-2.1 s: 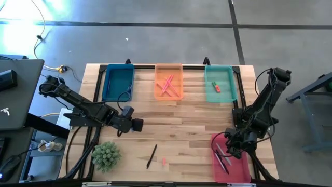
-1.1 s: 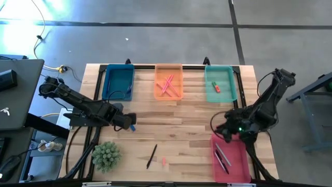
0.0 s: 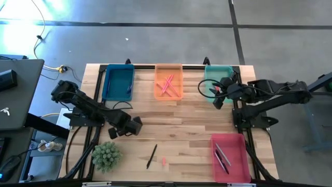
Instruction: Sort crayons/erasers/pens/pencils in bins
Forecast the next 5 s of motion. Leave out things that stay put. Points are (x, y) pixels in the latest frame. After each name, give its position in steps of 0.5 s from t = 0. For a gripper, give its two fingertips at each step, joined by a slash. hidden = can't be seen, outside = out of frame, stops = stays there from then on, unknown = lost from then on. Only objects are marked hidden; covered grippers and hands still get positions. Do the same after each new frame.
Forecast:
robot's left gripper: (127, 132)/(131, 130) (132, 129)/(136, 127) (130, 129)/(134, 127) (130, 129)/(132, 128) (132, 128)/(134, 128) (154, 130)/(156, 130) (174, 127)/(175, 128) (176, 129)/(177, 130) (176, 125)/(176, 125) stops
robot's right gripper: (209, 89)/(212, 84) (209, 90)/(212, 86) (209, 90)/(212, 86) (209, 90)/(212, 86) (209, 90)/(212, 86) (207, 93)/(210, 88) (202, 100)/(203, 95) (190, 112)/(189, 107) (184, 119)/(182, 113) (180, 122)/(177, 117) (177, 123)/(175, 119)

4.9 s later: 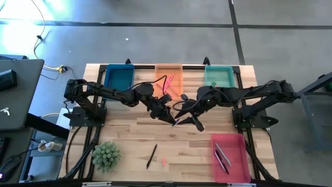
robot's left gripper: (176, 124)/(175, 124) (176, 124)/(175, 124) (178, 121)/(177, 122) (180, 115)/(179, 118) (180, 114)/(180, 117) (179, 116)/(179, 118) (172, 125)/(173, 127) (161, 137)/(163, 140) (151, 147)/(154, 150) (147, 149)/(150, 152) (142, 140)/(147, 143)
robot's right gripper: (177, 124)/(175, 119) (176, 122)/(176, 121) (178, 122)/(178, 122) (192, 106)/(192, 106) (210, 82)/(210, 82) (216, 87)/(216, 87) (216, 93)/(216, 93) (215, 93)/(215, 92) (212, 92)/(214, 91) (214, 90)/(217, 89) (214, 90)/(217, 88)

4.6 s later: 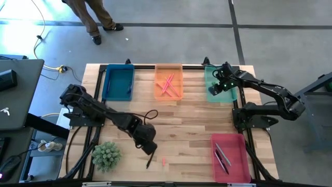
black pen: (152, 156) (152, 156) (152, 156) (152, 156) (152, 156) (152, 156) (151, 156) (153, 155) (157, 153) (162, 150) (172, 143)
robot's left gripper: (146, 147)/(149, 150) (141, 141)/(146, 144) (141, 148)/(146, 151) (145, 154)/(151, 157) (144, 158)/(149, 160) (145, 159)/(151, 161) (143, 160)/(149, 163) (142, 159)/(143, 160) (145, 160)/(146, 161) (155, 158)/(155, 159) (165, 148)/(166, 149)
robot's right gripper: (214, 90)/(217, 88) (214, 90)/(217, 88) (213, 88)/(217, 86) (212, 86)/(216, 84) (212, 86)/(216, 84) (212, 86)/(215, 83) (211, 85)/(215, 83) (212, 83)/(215, 80) (212, 78)/(215, 75) (209, 85)/(211, 82) (205, 96)/(206, 94)

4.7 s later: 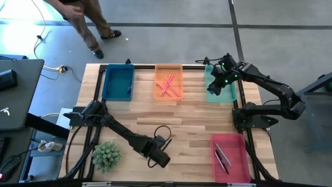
black pen: (164, 149) (177, 138) (190, 128) (202, 118) (204, 113) (205, 109) (205, 106) (205, 106) (209, 109) (216, 118) (221, 131)
robot's left gripper: (159, 155)/(160, 155) (169, 144)/(170, 145) (187, 133)/(188, 134) (199, 124)/(200, 124) (202, 119)/(202, 120) (203, 114)/(203, 115) (204, 111)/(204, 112) (204, 111)/(204, 112) (201, 112)/(201, 116) (195, 113)/(196, 117) (183, 99)/(183, 102)
robot's right gripper: (207, 90)/(209, 87) (205, 101)/(205, 98) (209, 107)/(208, 104) (211, 106)/(210, 102) (211, 103)/(209, 99) (210, 100)/(209, 96) (205, 101)/(205, 97) (205, 99)/(205, 99) (207, 100)/(207, 100) (215, 115)/(215, 114) (218, 125)/(218, 125)

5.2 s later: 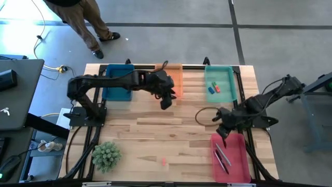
black pen: (223, 137) (225, 149) (226, 159) (226, 161) (227, 159) (228, 157) stops
robot's left gripper: (176, 94)/(177, 98) (169, 91)/(170, 95) (160, 94)/(161, 98) (153, 103)/(154, 107) (142, 114)/(144, 118) (134, 121)/(135, 125) (129, 118)/(130, 123) (128, 117)/(130, 121) (129, 111)/(130, 116) (125, 103)/(126, 107) (123, 100)/(124, 104)
robot's right gripper: (219, 132)/(220, 131) (222, 145)/(223, 145) (223, 156)/(224, 156) (223, 158)/(225, 156) (217, 158)/(220, 155) (196, 148)/(199, 146) (171, 139)/(173, 136) (168, 144)/(172, 141) (166, 153)/(170, 152) (161, 159)/(166, 159) (161, 161)/(165, 160)

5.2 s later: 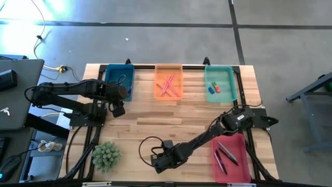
robot's left gripper: (123, 99)/(124, 104) (123, 100)/(124, 104) (121, 100)/(122, 104) (122, 100)/(122, 104) (124, 101)/(124, 105) (124, 101)/(125, 105) (126, 100)/(127, 104) (132, 99)/(133, 103) (132, 98)/(134, 102) stops
robot's right gripper: (161, 160)/(165, 159) (163, 162)/(167, 161) (164, 162)/(165, 162) (160, 153)/(161, 153) (176, 130)/(176, 130) (183, 107)/(183, 107) (210, 94)/(210, 94) (223, 92)/(223, 92) (217, 88)/(217, 88) (219, 88)/(219, 88) (216, 90)/(219, 90)

